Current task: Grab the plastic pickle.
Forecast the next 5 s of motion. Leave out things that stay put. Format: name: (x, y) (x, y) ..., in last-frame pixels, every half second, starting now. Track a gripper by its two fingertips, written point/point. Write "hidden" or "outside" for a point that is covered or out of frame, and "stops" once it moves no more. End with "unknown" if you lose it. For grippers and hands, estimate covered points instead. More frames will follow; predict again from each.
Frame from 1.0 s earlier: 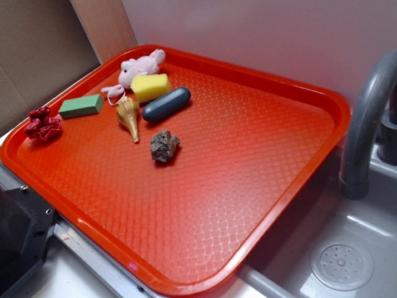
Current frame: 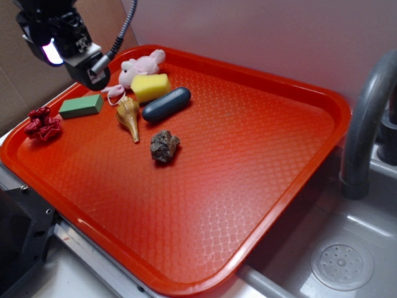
dark green plastic pickle: (166, 104) (166, 104) (166, 104) (158, 101) (153, 103) (149, 113) (149, 115) (149, 115) (149, 115) (149, 115) (154, 114)
robot's right gripper: (67, 54)/(101, 69) (68, 55)/(101, 70) (110, 68)/(144, 86) (169, 88)/(199, 107) (168, 96)/(195, 115) (142, 91)/(171, 109) (103, 76)/(143, 76) (118, 95)/(164, 78) (119, 96)/(164, 79) (131, 102)/(172, 79) (144, 118)/(183, 96)

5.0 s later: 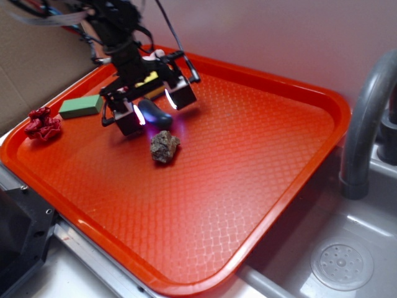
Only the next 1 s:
dark green plastic pickle: (154, 114) (168, 110) (153, 106)
tan spiral seashell: (123, 110) (115, 100) (112, 97)
robot's right gripper: (144, 118)/(183, 96) (162, 120)/(192, 105) (157, 106)/(182, 102)

